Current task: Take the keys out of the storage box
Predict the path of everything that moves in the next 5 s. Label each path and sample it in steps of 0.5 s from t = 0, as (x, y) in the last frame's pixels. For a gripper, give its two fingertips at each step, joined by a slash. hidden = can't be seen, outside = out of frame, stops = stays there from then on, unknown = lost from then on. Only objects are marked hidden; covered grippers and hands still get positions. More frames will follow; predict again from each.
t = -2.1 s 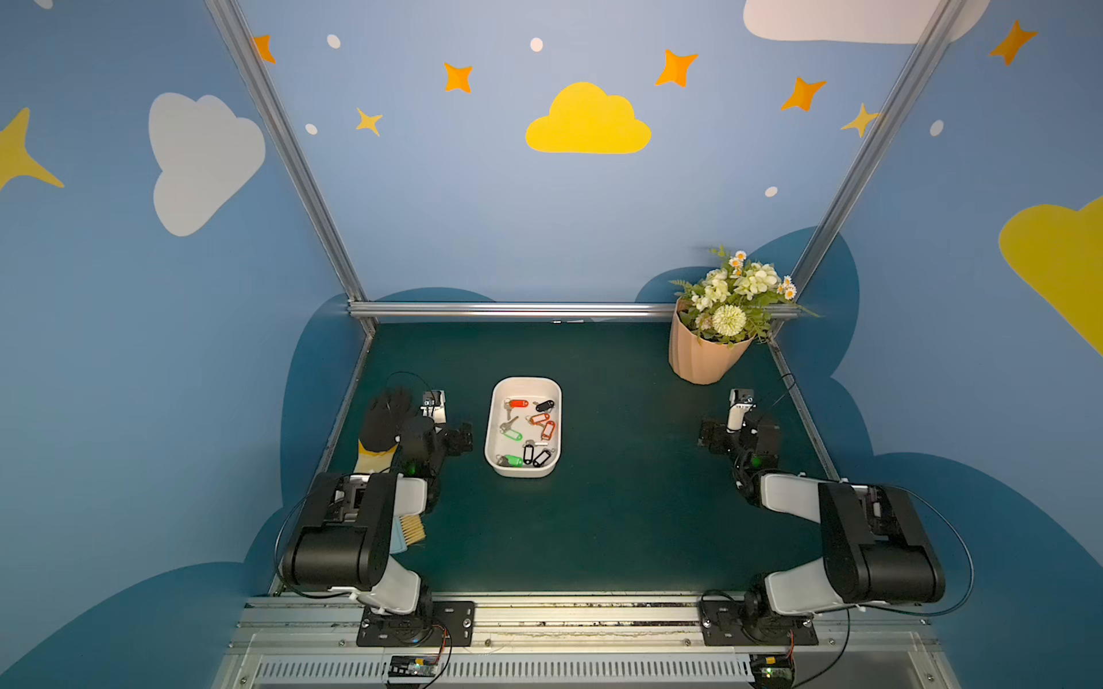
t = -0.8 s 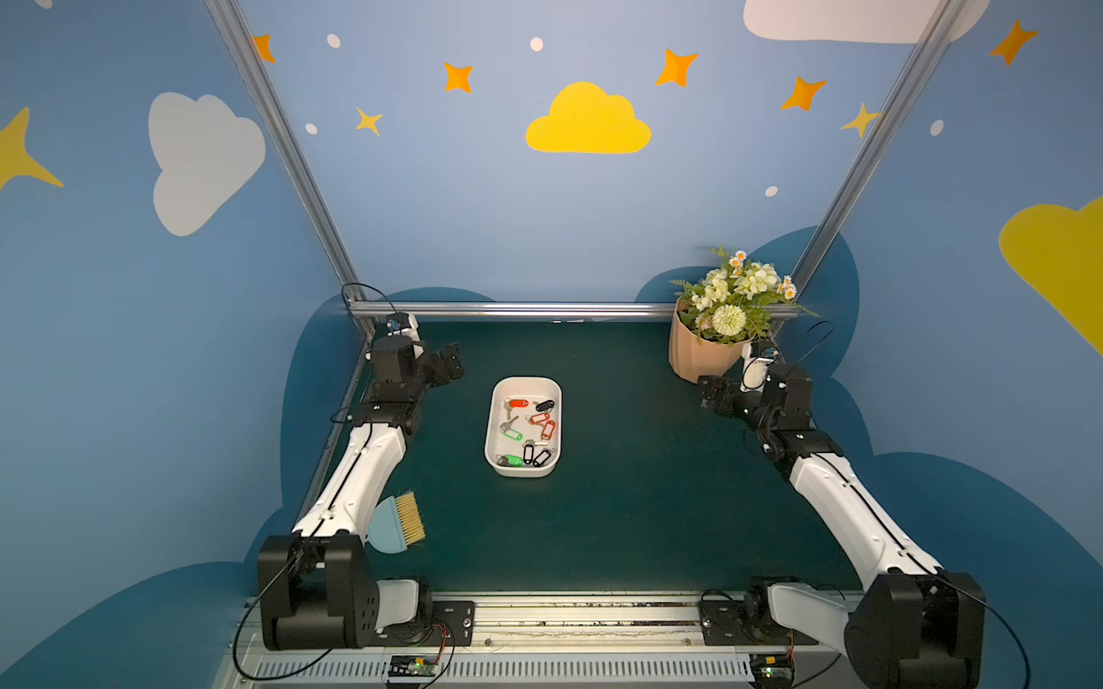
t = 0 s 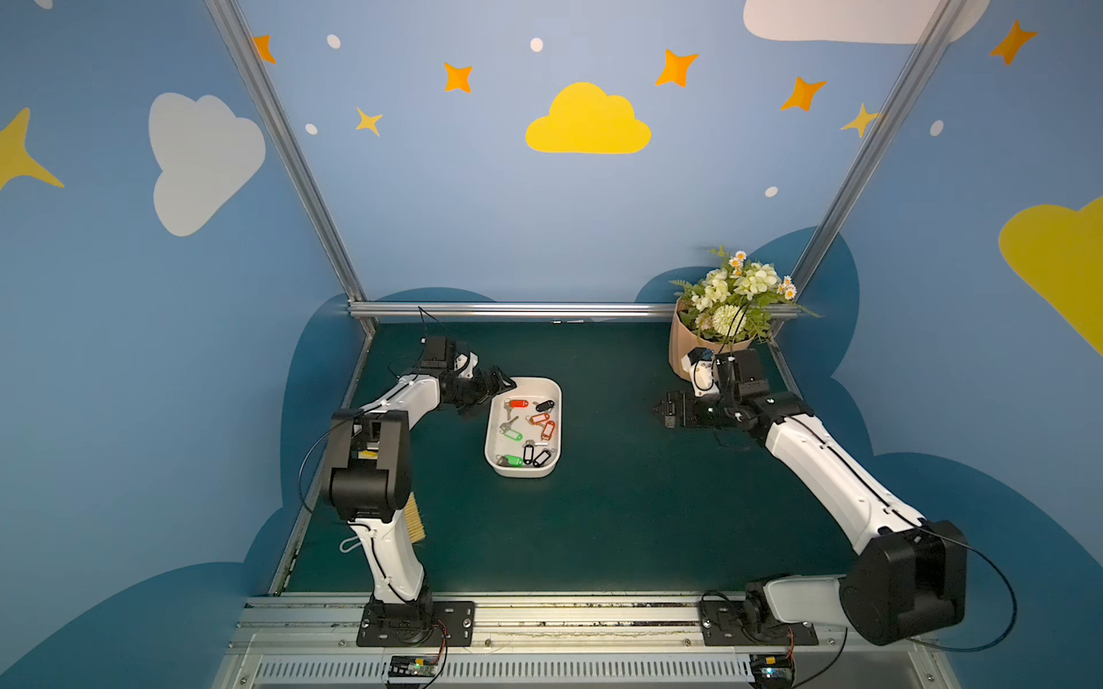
white storage box: (524, 425) (546, 434) (560, 437) (574, 439) stops
key with red-framed tag: (539, 419) (557, 424) (569, 425) (581, 427) (581, 427) (581, 427) (581, 427) (609, 403) (639, 377) (626, 389) (623, 393)
key with red-framed tag: (548, 429) (567, 434) (580, 436) (593, 438) stops
key with green-framed tag: (510, 431) (531, 439) (544, 442) (557, 444) stops
key with solid red tag: (515, 407) hidden hidden (553, 419) stops
key with solid black tag: (545, 407) (560, 412) hidden hidden hidden hidden hidden hidden (582, 413) stops
key with solid green tag: (510, 460) (534, 469) (549, 472) (564, 475) stops
key with black-framed tag: (529, 451) (550, 458) (564, 461) (579, 463) stops
key with black-framed tag: (541, 458) (564, 465) (578, 466) (593, 467) stops
left gripper: (505, 372)/(515, 386) (531, 398)/(541, 410) (515, 394)/(527, 407) (500, 391)/(512, 403) (496, 394)/(508, 407) (496, 394)/(508, 406) (496, 393)/(508, 405) stops
right gripper: (655, 417)/(657, 398) (646, 412)/(650, 393) (605, 417)/(614, 408) (564, 422)/(577, 424) (565, 426)/(577, 428) (567, 429)/(577, 430) (570, 432)/(576, 432) (601, 404)/(606, 404) (634, 374)/(639, 374) (623, 384)/(628, 384) (618, 388)/(623, 388)

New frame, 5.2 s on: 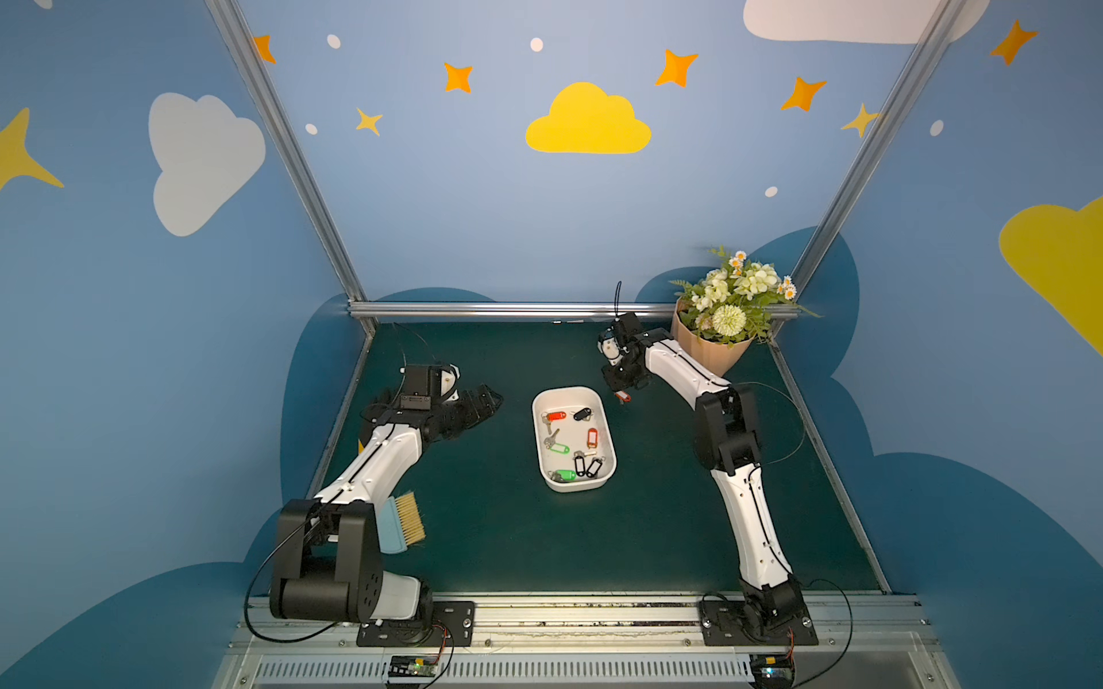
key with red-framed tag: (593, 438) (593, 438) (593, 438) (593, 438) (593, 438) (593, 438) (593, 438) (593, 438) hidden (646, 397) (653, 402)
left gripper: (491, 389)/(502, 401) (506, 396)/(517, 409) (521, 404)/(533, 417) (530, 409)/(542, 423) (533, 412)/(547, 426) (534, 413)/(547, 427) (532, 413)/(546, 427) (526, 405)/(540, 419) (502, 377)/(515, 390) (484, 391)/(489, 410) (475, 400)/(479, 422)
right gripper: (615, 389)/(620, 389) (597, 406)/(609, 405) (579, 422)/(597, 421) (573, 435)/(594, 432) (575, 443)/(595, 440) (580, 444)/(595, 442) (584, 444)/(593, 442) (586, 436)/(593, 435) (606, 403)/(612, 402) (642, 392)/(648, 392) (650, 395)/(655, 395)

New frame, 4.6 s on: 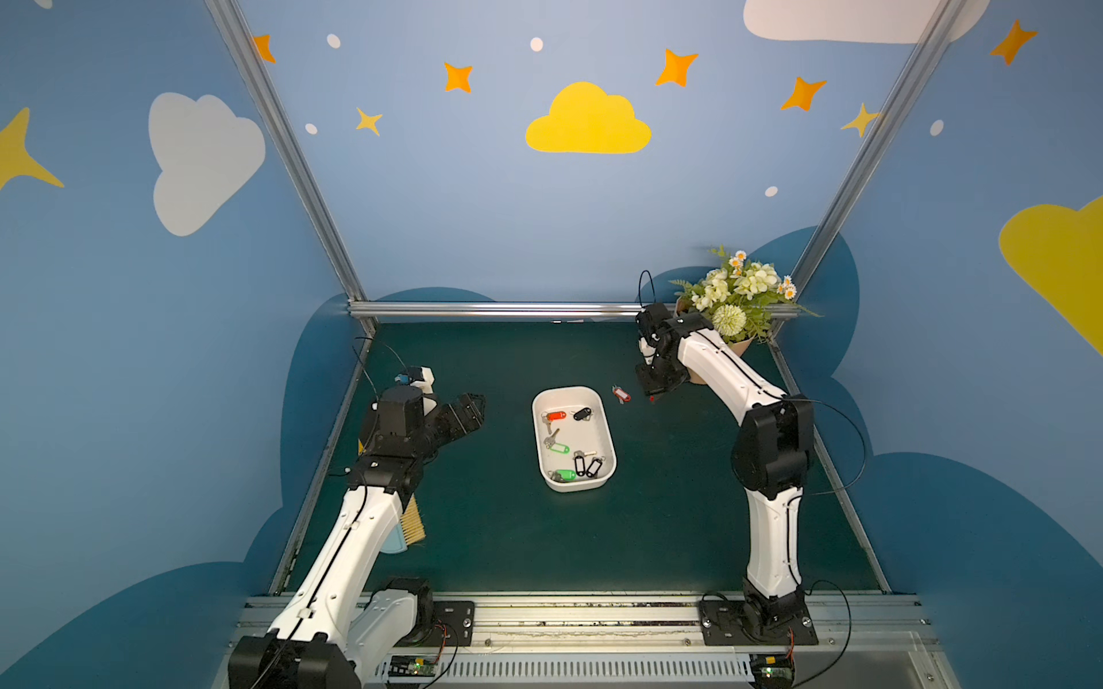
left gripper: (479, 396)/(483, 419) (474, 401)/(477, 424) (475, 403)/(480, 422) (477, 403)/(482, 421) (480, 399)/(486, 415) (487, 396)/(494, 409) (497, 389)/(509, 401) (505, 390)/(519, 402) (512, 398)/(526, 409) (513, 404)/(527, 415) (510, 411)/(523, 422)
right gripper: (650, 393)/(655, 393) (650, 396)/(655, 396) (646, 389)/(652, 389) (642, 388)/(649, 388) (641, 376)/(651, 377) (641, 357)/(654, 359) (620, 365)/(630, 375) (584, 388)/(596, 396) (555, 415)/(567, 422) (548, 433)/(564, 441) (546, 442)/(564, 449)

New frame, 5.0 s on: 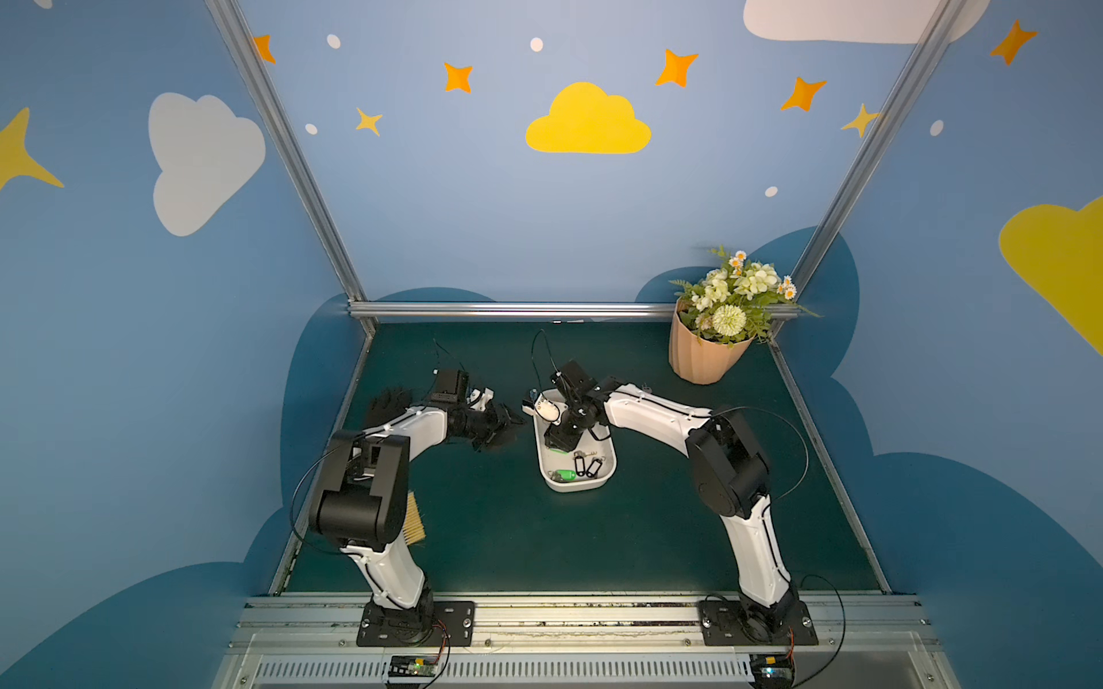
key with green-framed tag: hidden hidden hidden hidden (555, 450) (574, 418) (627, 393) (642, 430) (630, 436) (624, 428) (624, 425)
left gripper: (510, 412)/(522, 422) (510, 417)/(524, 427) (509, 418)/(521, 429) (510, 420)/(522, 430) (510, 419)/(522, 429) (509, 406)/(522, 416) (492, 400)/(498, 418) (486, 398)/(492, 420) (486, 400)/(491, 422) (483, 403)/(488, 425) (494, 397)/(498, 417)
right gripper: (546, 443)/(564, 450) (546, 446)/(564, 453) (546, 447)/(559, 453) (549, 448)/(556, 450) (554, 442)/(559, 445) (571, 411)/(576, 414) (625, 384)/(630, 388) (645, 419)/(650, 423) (628, 423)/(633, 425) (621, 416)/(628, 417) (613, 404)/(625, 408)

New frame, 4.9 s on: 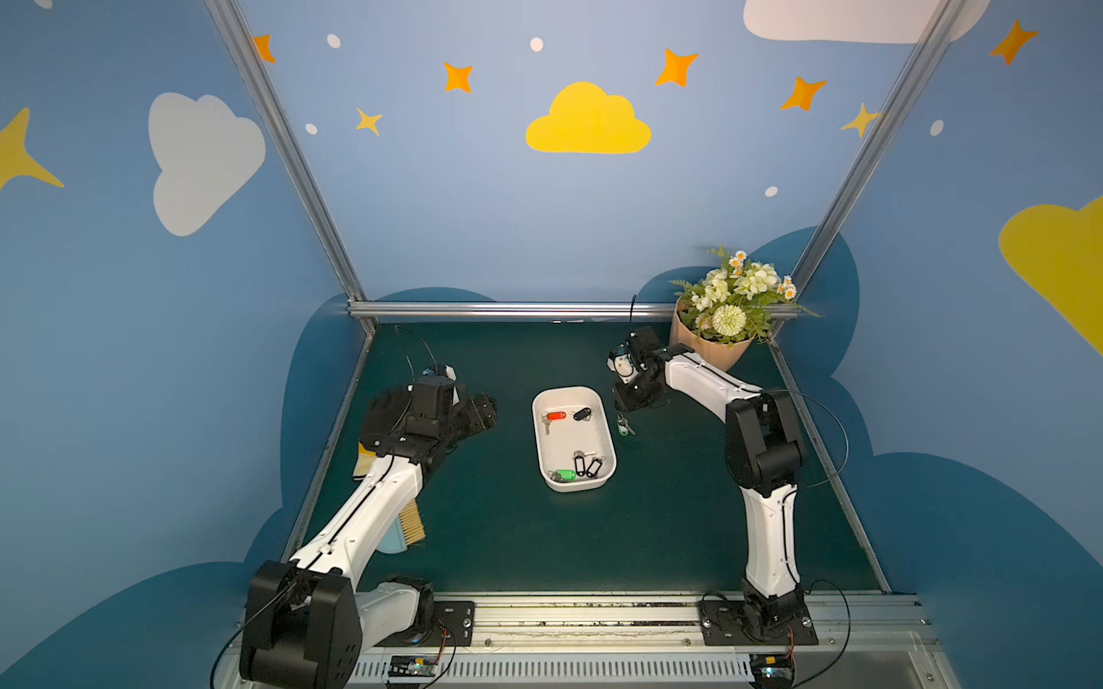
left gripper: (491, 398)/(495, 419) (512, 391)/(524, 405) (523, 400)/(537, 411) stops
right gripper: (617, 407)/(629, 410) (588, 386)/(600, 393) (559, 409)/(571, 416) (545, 412)/(557, 417) (542, 413)/(555, 418) (545, 413)/(555, 419) (551, 424)/(560, 427) (553, 416)/(564, 421) (553, 418)/(565, 422) stops

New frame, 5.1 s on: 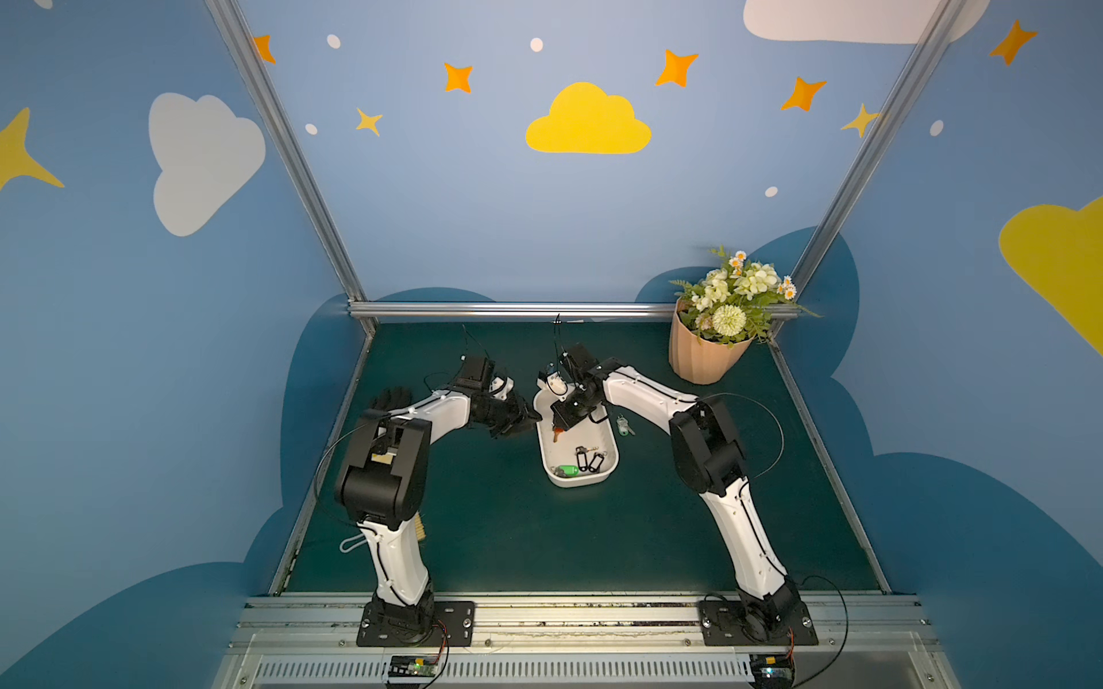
key with solid red tag: (558, 431) (558, 427) (600, 388) (658, 424) (662, 436) (660, 431) (654, 423) stops
left gripper: (527, 405)/(541, 417) (527, 391)/(541, 403) (510, 382)/(521, 394) (495, 386)/(500, 405) (493, 387)/(499, 406) (492, 388)/(498, 407) (491, 388)/(498, 407) (508, 386)/(517, 400) (533, 390)/(546, 402) (534, 400)/(546, 412) (533, 401)/(546, 413)
right gripper: (555, 425)/(560, 427) (557, 417)/(562, 420) (598, 379)/(603, 382) (660, 415)/(665, 419) (661, 427)/(666, 428) (655, 422)/(661, 422) (646, 414)/(656, 414) (629, 398)/(643, 401) (584, 385)/(598, 390) (568, 411)/(582, 416) (567, 417)/(581, 419)

